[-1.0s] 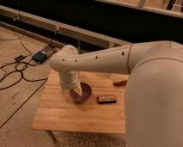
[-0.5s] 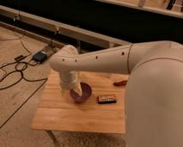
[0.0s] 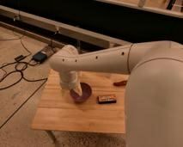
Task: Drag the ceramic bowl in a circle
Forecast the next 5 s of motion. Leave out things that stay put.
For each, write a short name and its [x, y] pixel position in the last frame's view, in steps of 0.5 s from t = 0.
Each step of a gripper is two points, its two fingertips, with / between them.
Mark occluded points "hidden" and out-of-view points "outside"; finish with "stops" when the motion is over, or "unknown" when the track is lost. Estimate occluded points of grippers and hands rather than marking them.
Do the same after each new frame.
purple ceramic bowl: [81, 92] [81, 92] [81, 92] [81, 92] [81, 92] [81, 92] [81, 92] [81, 92] [82, 94] [80, 94] [70, 94]
robot's right gripper: [64, 97]/[82, 94] [64, 97]/[82, 94] [64, 97]/[82, 94] [64, 97]/[82, 94] [64, 97]/[82, 95] [66, 96]/[82, 92] [65, 98]/[79, 92] [65, 101]/[78, 95] [71, 101]/[74, 100] [69, 97]/[70, 97] [60, 96]/[61, 95]

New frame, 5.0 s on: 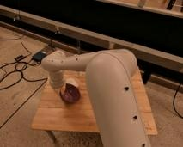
purple ceramic bowl: [70, 94] [71, 103] [78, 108] [88, 103] [85, 95] [74, 97] [64, 100] [72, 108] [82, 104] [85, 96] [80, 94]
robot's right gripper: [60, 96]/[61, 95] [56, 104]/[58, 103] [67, 110]/[68, 110] [78, 105]/[80, 105] [74, 94]/[75, 94] [60, 94]/[61, 94] [54, 102]/[55, 101] [61, 109]/[63, 109] [71, 105]/[72, 105] [75, 98]/[76, 97] [67, 97]/[75, 95]

